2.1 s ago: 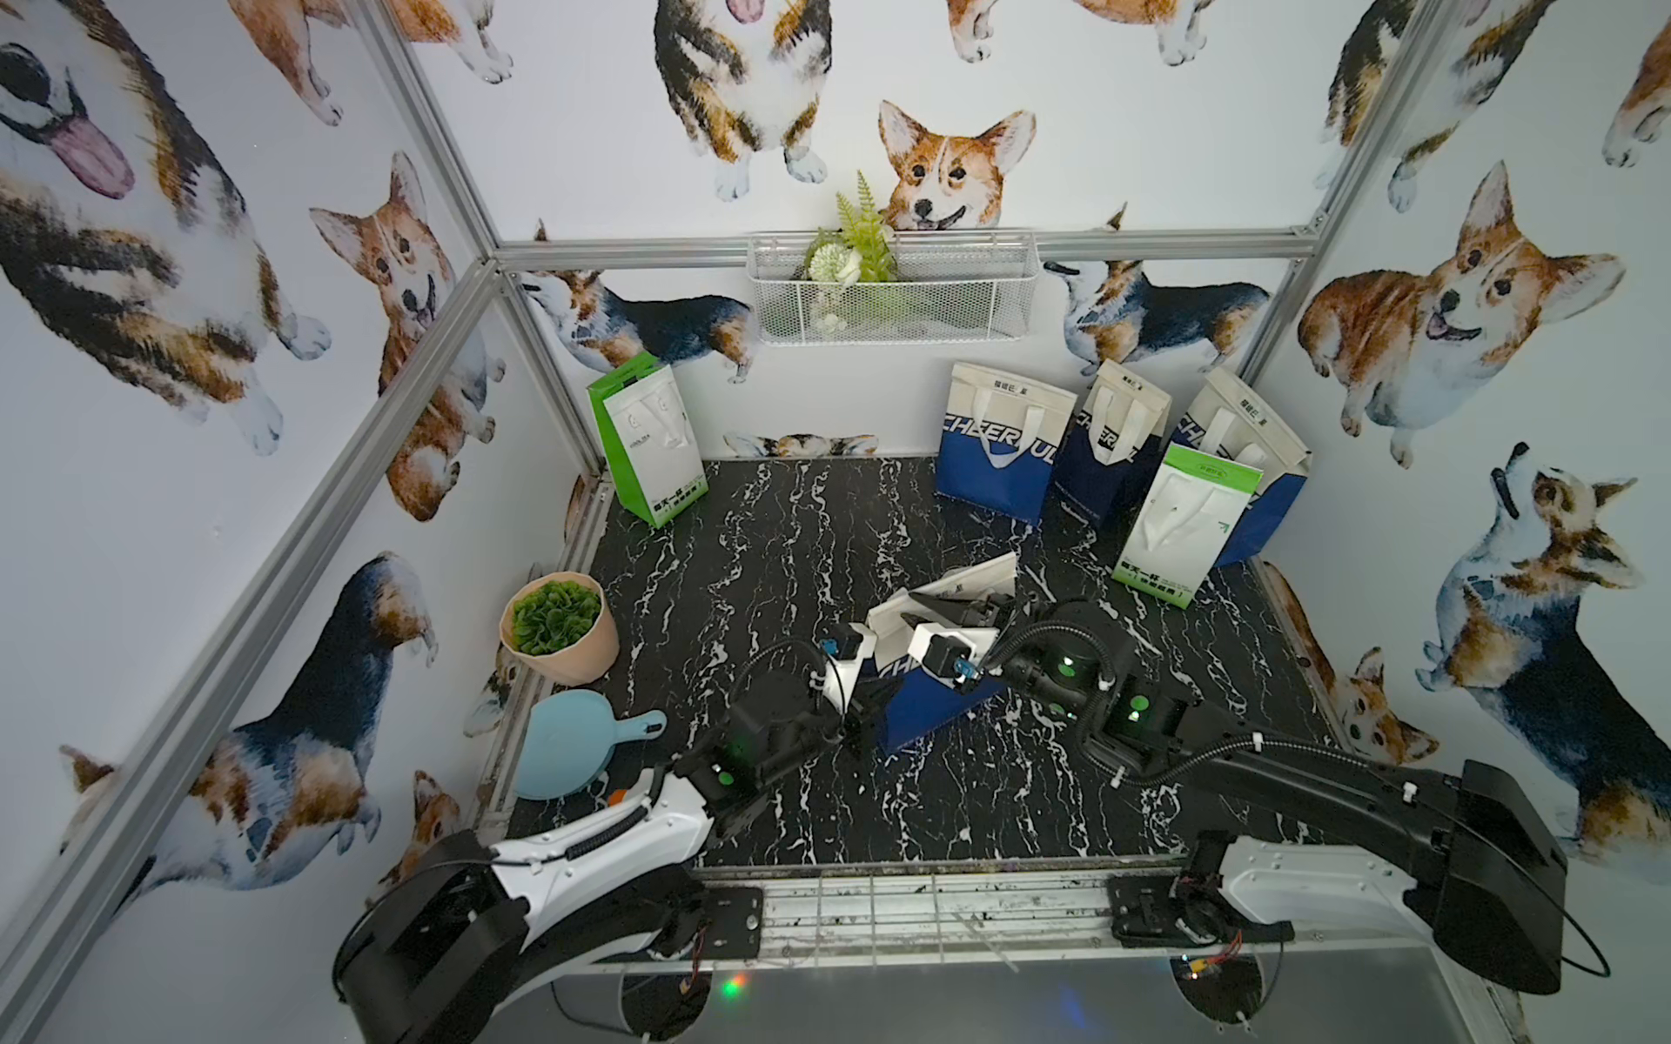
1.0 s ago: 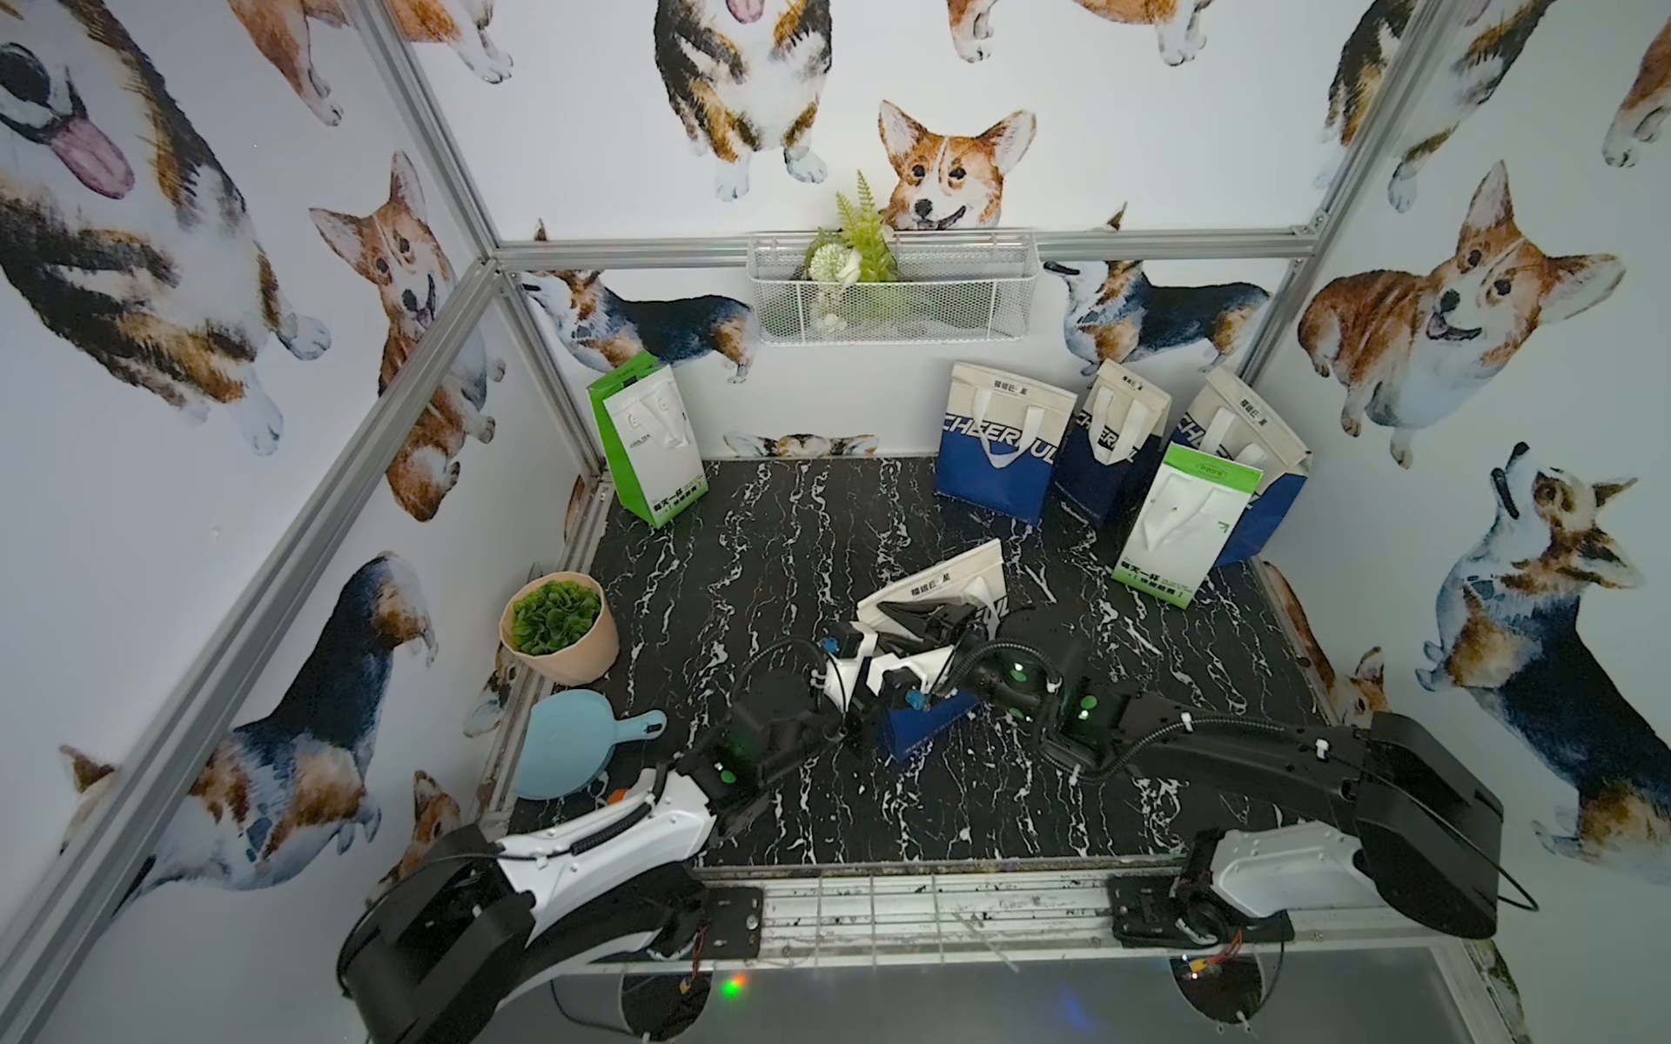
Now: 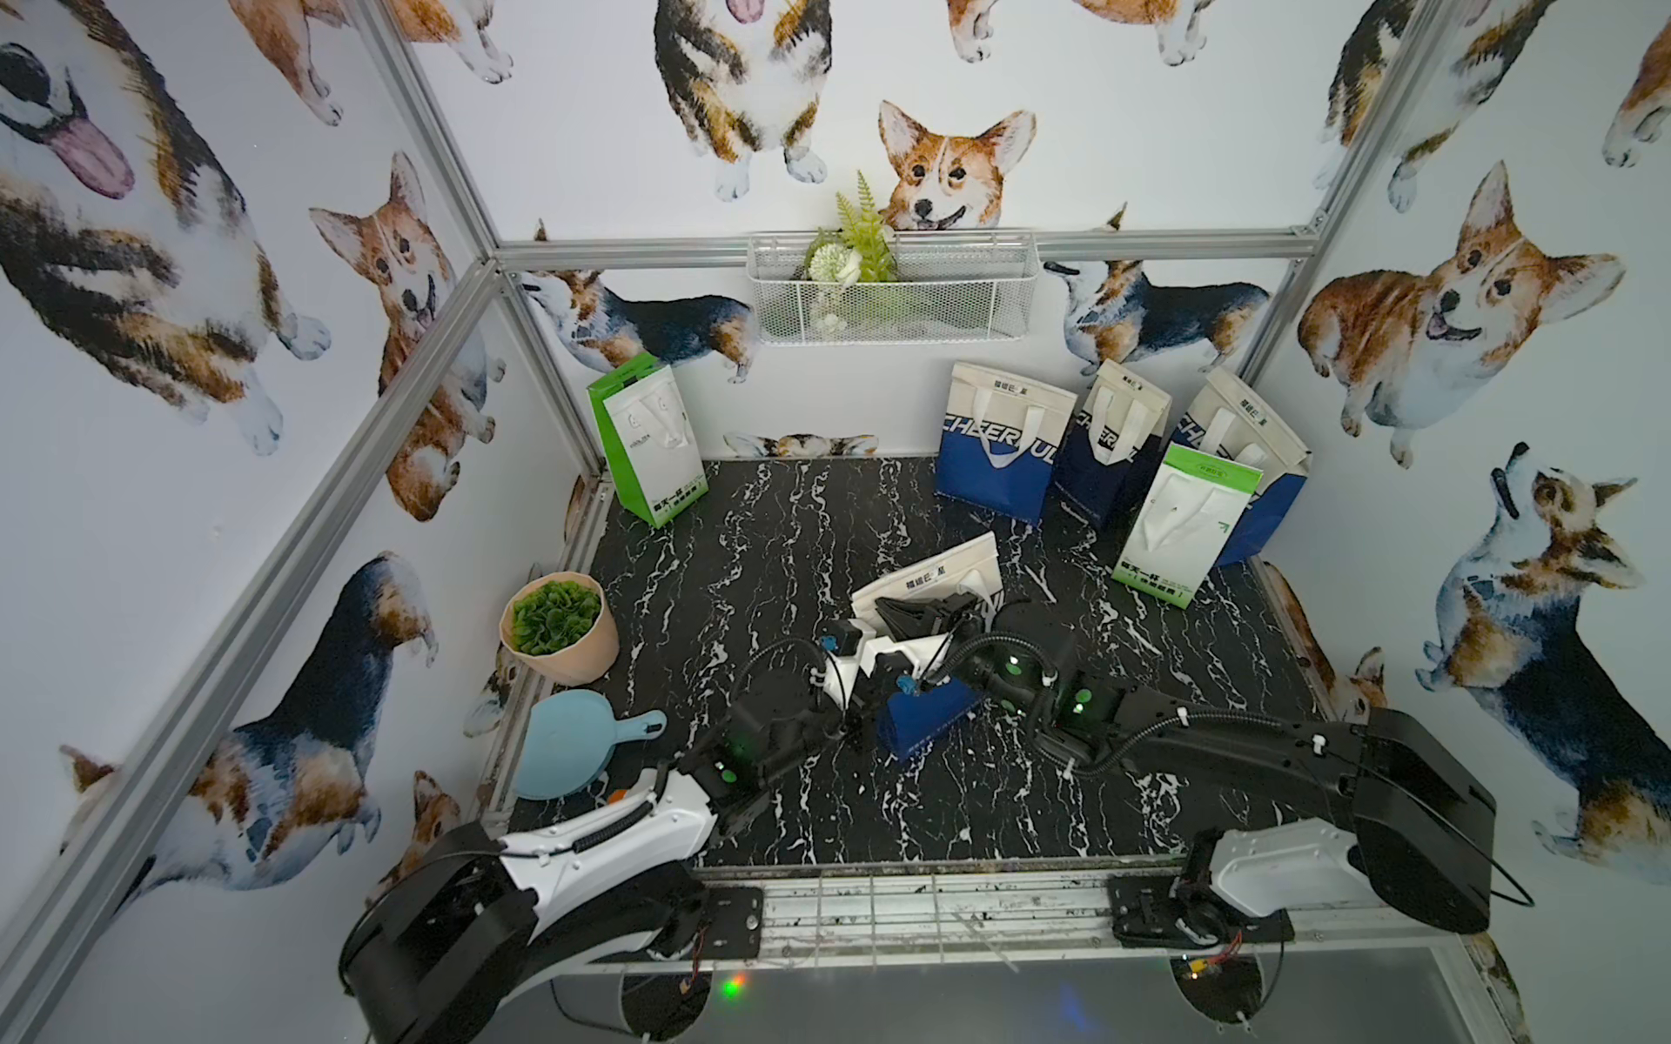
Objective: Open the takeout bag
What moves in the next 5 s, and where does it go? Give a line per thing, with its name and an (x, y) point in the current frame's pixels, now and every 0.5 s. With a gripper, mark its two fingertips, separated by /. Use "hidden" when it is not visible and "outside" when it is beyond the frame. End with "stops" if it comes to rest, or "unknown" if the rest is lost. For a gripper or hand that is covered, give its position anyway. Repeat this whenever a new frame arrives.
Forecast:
right gripper: (875, 598)/(882, 611) (869, 589)/(877, 601) (864, 580)/(872, 591) (869, 567)/(880, 581) (911, 555)/(922, 569) (927, 573)/(936, 583) (908, 597)/(915, 606) (886, 601)/(895, 612) (877, 603)/(887, 615) (879, 599)/(889, 612) (880, 587)/(890, 602)

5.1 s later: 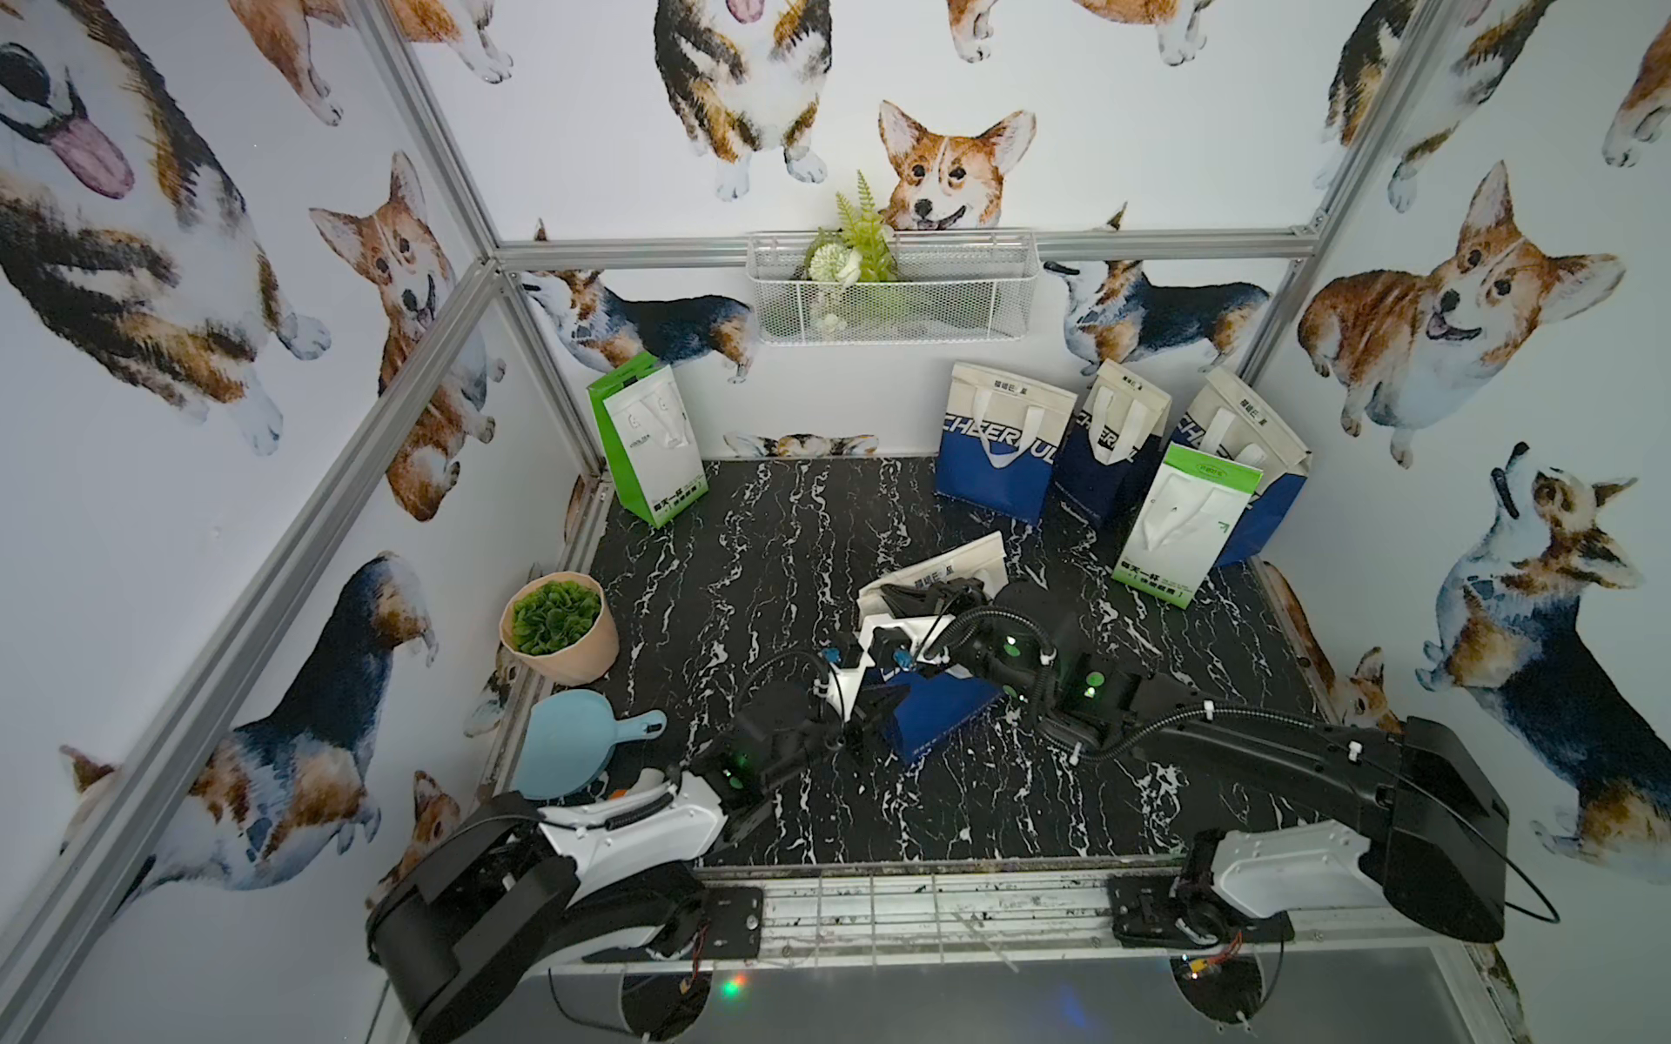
right gripper: (880, 585)/(890, 600) (890, 600)/(899, 614) (899, 615)/(908, 629) (903, 626)/(911, 638) (901, 637)/(911, 648) (909, 641)/(919, 651) (922, 639)/(932, 649) (932, 637)/(943, 647) stops

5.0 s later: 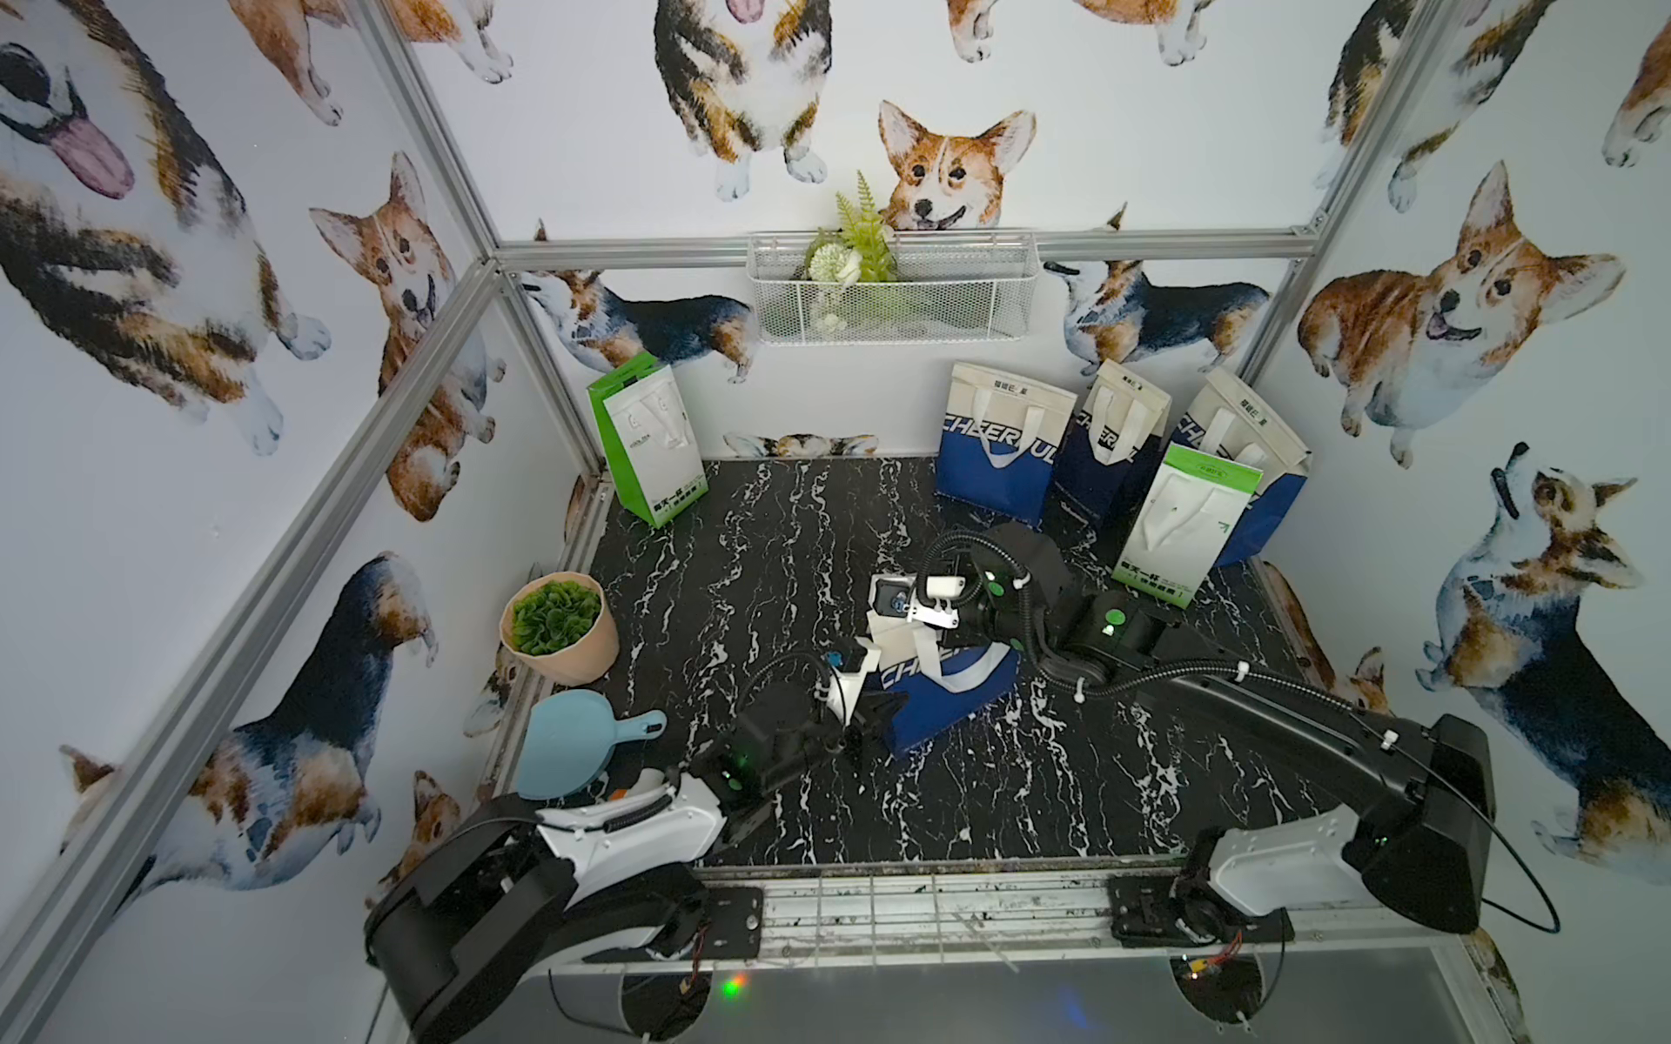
right gripper: (937, 634)/(948, 645) (940, 637)/(950, 647) (945, 624)/(956, 634) (943, 611)/(953, 621) (956, 632)/(966, 642) (954, 626)/(964, 636) (950, 619)/(961, 629) (953, 603)/(963, 613) (958, 606)/(969, 616) stops

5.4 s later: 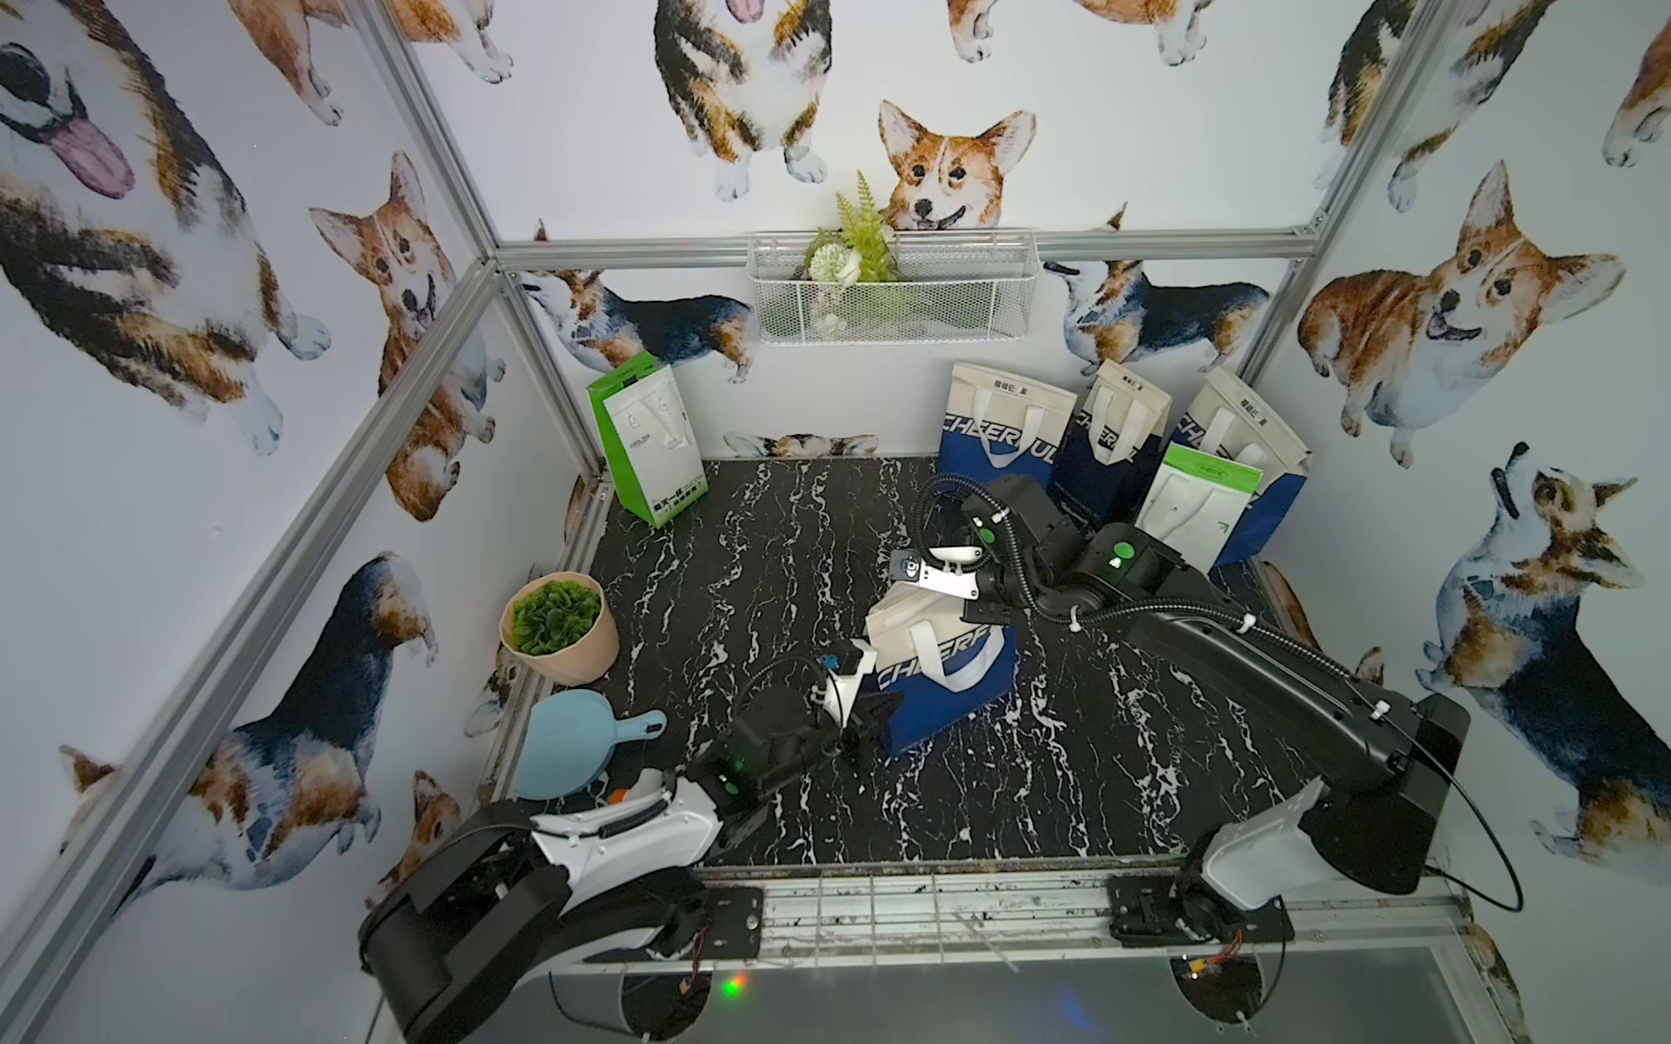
blue and cream takeout bag: (940, 658) (937, 647) (936, 646) (935, 645) (935, 639) (935, 639) (935, 640) (924, 623) (896, 578) (858, 531) (809, 476)
left gripper: (895, 692)/(903, 699) (895, 692)/(903, 699) (895, 692)/(903, 699) (895, 692)/(903, 699) (895, 692)/(903, 699) (895, 692)/(903, 699) (893, 690)/(901, 697) (872, 668)/(880, 676) (829, 608)/(836, 616) (794, 557)/(802, 563) (750, 503)/(758, 508)
right gripper: (958, 611)/(969, 621) (958, 598)/(969, 608) (955, 593)/(966, 604) (951, 587)/(962, 597) (940, 562)/(950, 573) (928, 544)/(939, 556) (958, 588)/(967, 598) (976, 637)/(984, 646) (1001, 640)/(1008, 648) stops

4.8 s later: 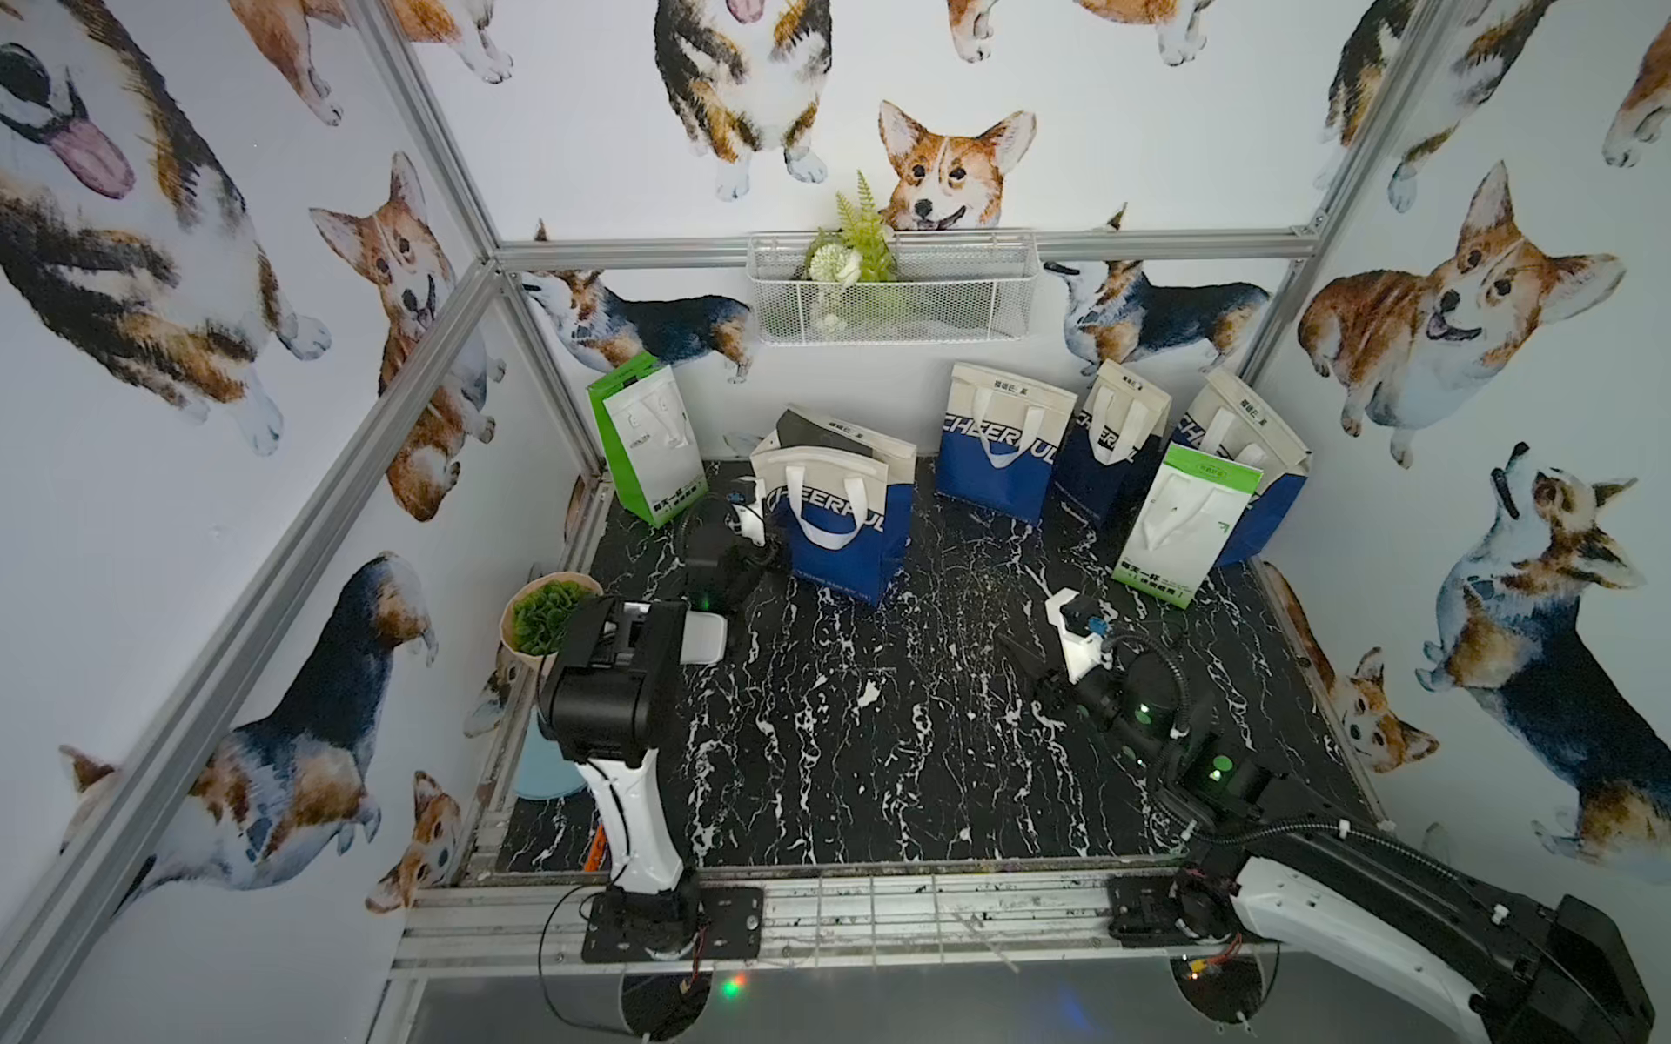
blue and cream takeout bag: (838, 506) (776, 441) (755, 431) (736, 431) stops
blue and cream takeout bag: (1003, 441) (1003, 441) (1003, 441) (1003, 441) (1003, 441) (1003, 441) (1003, 441) (1003, 441) (997, 441) (974, 472) (950, 512)
left gripper: (776, 530)/(783, 535) (721, 472)/(728, 478) (700, 462)/(708, 467) (674, 465)/(689, 472) (689, 491)/(718, 519) (788, 561)/(813, 598) (824, 596)/(845, 633) (837, 618)/(854, 653) (846, 624)/(862, 658) (853, 628)/(869, 662) (859, 634)/(875, 668)
right gripper: (1005, 645)/(1013, 652) (1000, 650)/(1008, 658) (1000, 650)/(1008, 658) (995, 650)/(1003, 658) (995, 645)/(1003, 658) (978, 618)/(990, 641) (1001, 546)/(1006, 574) (1037, 457)/(1032, 487) (1045, 439)/(1038, 459) (1023, 482)/(1018, 493) (1000, 527)/(995, 538)

